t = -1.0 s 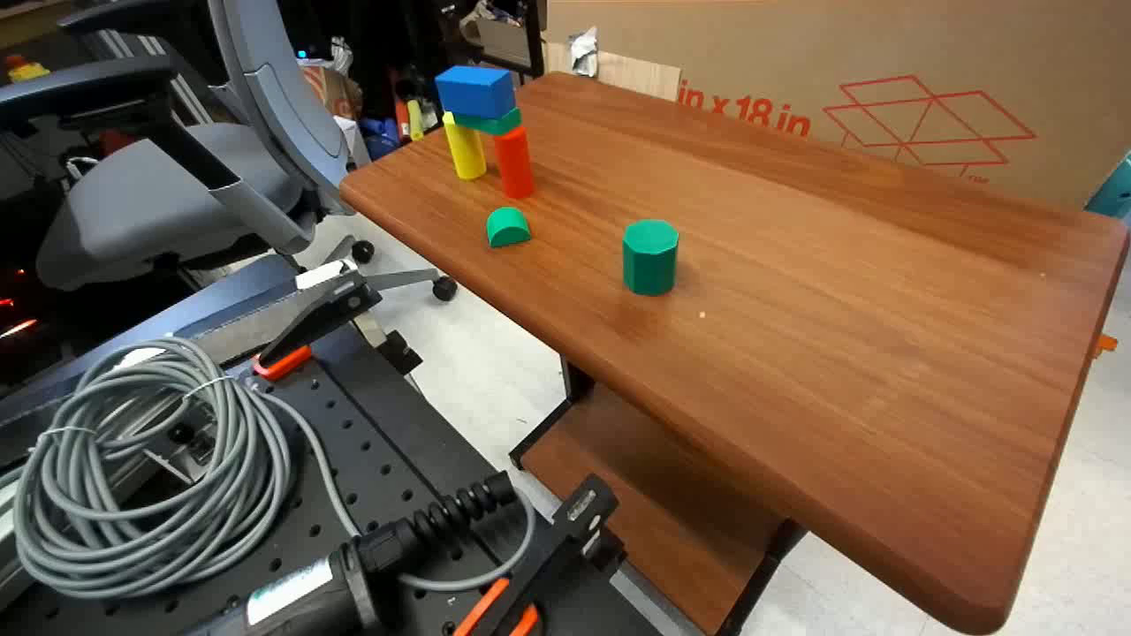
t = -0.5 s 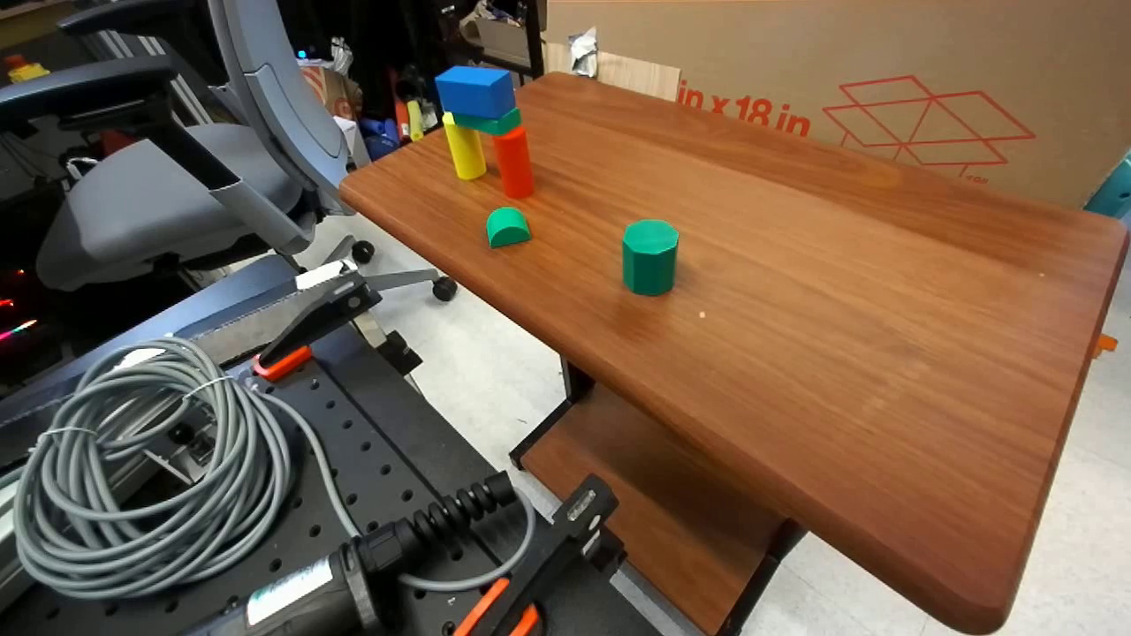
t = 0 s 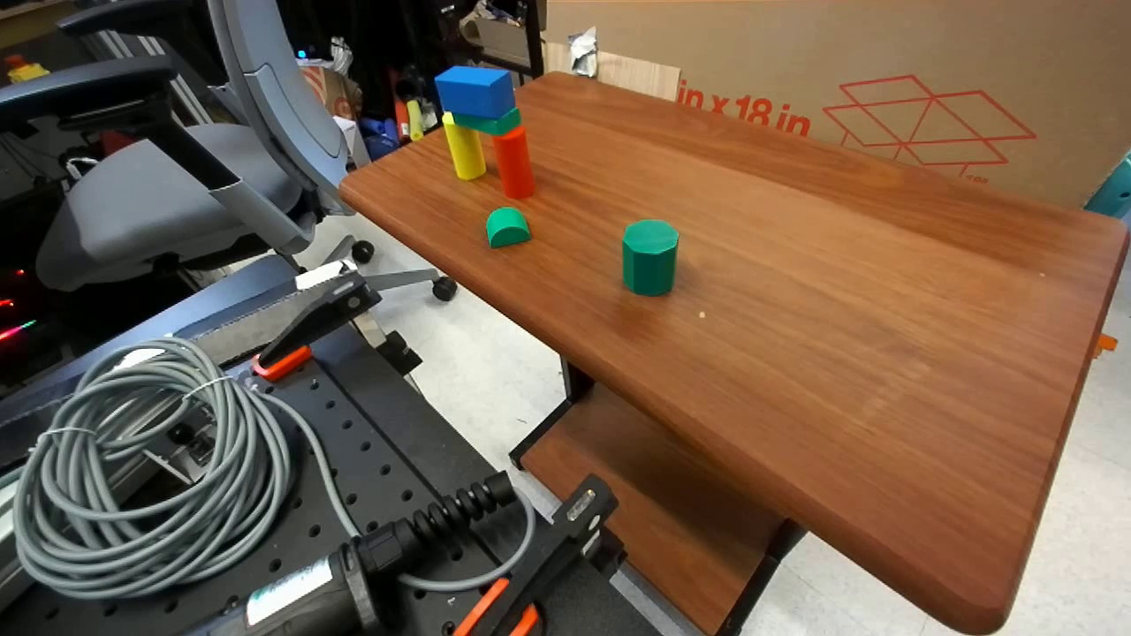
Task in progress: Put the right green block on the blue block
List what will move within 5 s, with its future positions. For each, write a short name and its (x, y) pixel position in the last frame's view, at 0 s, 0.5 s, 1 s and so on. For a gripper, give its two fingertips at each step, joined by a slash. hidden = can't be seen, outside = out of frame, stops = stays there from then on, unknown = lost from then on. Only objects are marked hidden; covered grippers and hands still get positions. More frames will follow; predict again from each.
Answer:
green octagonal block: (650, 258) (650, 258) (650, 258) (650, 258) (650, 258) (650, 258) (650, 258) (647, 257) (634, 239) (616, 162) (548, 19)
gripper: outside (729, 34)/(525, 5) (708, 139)/(557, 105) (726, 182)/(597, 153) (738, 228)/(611, 203) (728, 232)/(612, 214) (709, 249)/(602, 230) (693, 268)/(593, 248) (667, 271)/(618, 261) (657, 182)/(607, 178) (585, 29)/(536, 34)

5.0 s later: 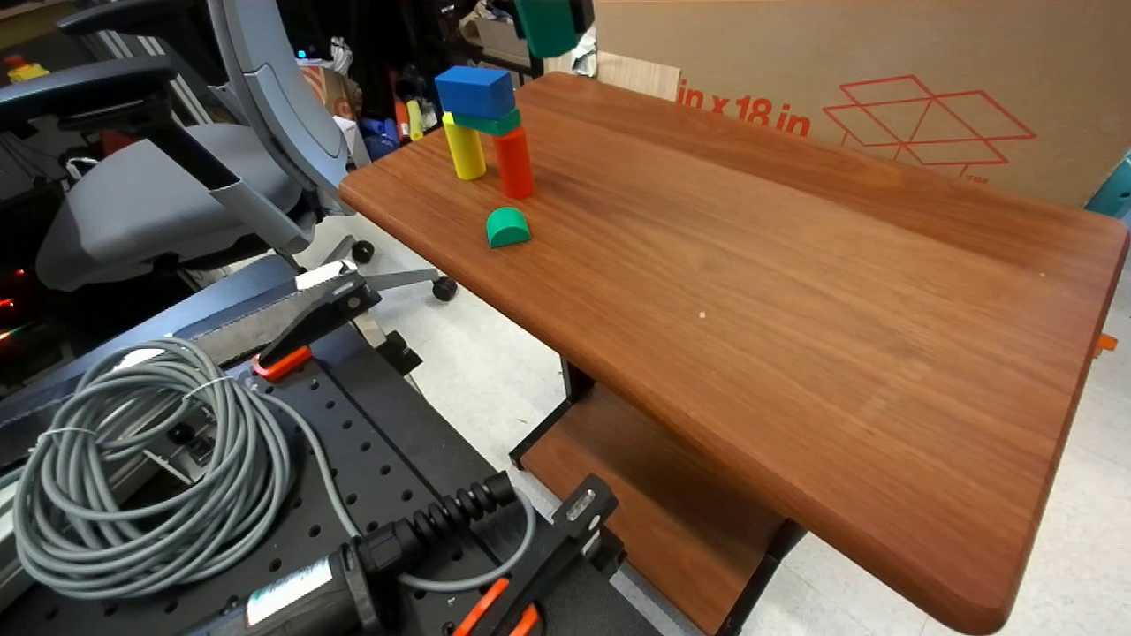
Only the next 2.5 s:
green octagonal block: (548, 19) (467, 18) (447, 20) (458, 25) (461, 36) (465, 46)
gripper: (585, 29)/(536, 34) (503, 27)/(455, 30) (481, 29)/(433, 32) (495, 33)/(449, 35) (493, 54)/(450, 56) (504, 53)/(446, 55)

